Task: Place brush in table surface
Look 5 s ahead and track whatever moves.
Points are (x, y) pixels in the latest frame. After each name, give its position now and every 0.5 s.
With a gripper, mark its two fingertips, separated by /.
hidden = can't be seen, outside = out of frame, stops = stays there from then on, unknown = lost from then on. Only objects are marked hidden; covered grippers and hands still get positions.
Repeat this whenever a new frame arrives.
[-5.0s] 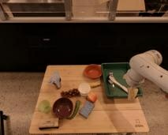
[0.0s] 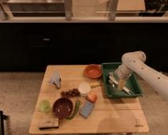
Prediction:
white dish brush: (119, 85) (119, 85) (119, 85) (119, 84) (120, 83) (120, 82) (120, 81) (121, 80) (121, 79) (121, 78) (121, 77)
robot's right gripper: (119, 88)/(115, 73) (118, 90)/(115, 75) (117, 90)/(114, 75) (119, 91)/(115, 77) (120, 90)/(118, 76) (120, 90)/(120, 77) (121, 91)/(121, 79) (120, 87)/(120, 83) (121, 83)/(121, 81) (120, 82)/(120, 80) (121, 79)/(121, 78)

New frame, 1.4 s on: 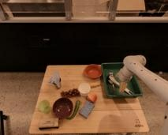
white dish brush: (119, 85) (120, 84) (120, 82) (120, 81) (120, 80) (121, 79) (121, 78) (121, 77) (121, 78) (120, 79) (119, 80)
robot's right gripper: (120, 91)/(116, 77) (119, 91)/(117, 76) (120, 90)/(120, 76) (121, 91)/(121, 78) (120, 88)/(120, 82) (121, 83)/(120, 82) (120, 82)/(120, 80) (121, 80)/(121, 78) (119, 80)/(119, 78) (121, 78)/(120, 77) (121, 79)/(120, 78)

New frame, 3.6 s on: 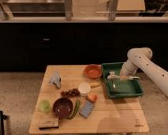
white dish brush: (121, 77) (121, 78) (120, 79) (119, 80) (118, 81) (117, 82) (117, 83) (116, 84) (115, 85) (114, 86) (114, 87)
robot's right gripper: (121, 79)/(121, 78) (119, 80)/(119, 79) (120, 78)/(120, 77) (121, 80)/(120, 78) (120, 80)/(120, 78) (118, 80)/(118, 79) (117, 81)/(117, 80) (118, 83)/(118, 81) (117, 85)/(116, 83) (114, 86)/(113, 84) (115, 89)/(114, 88)

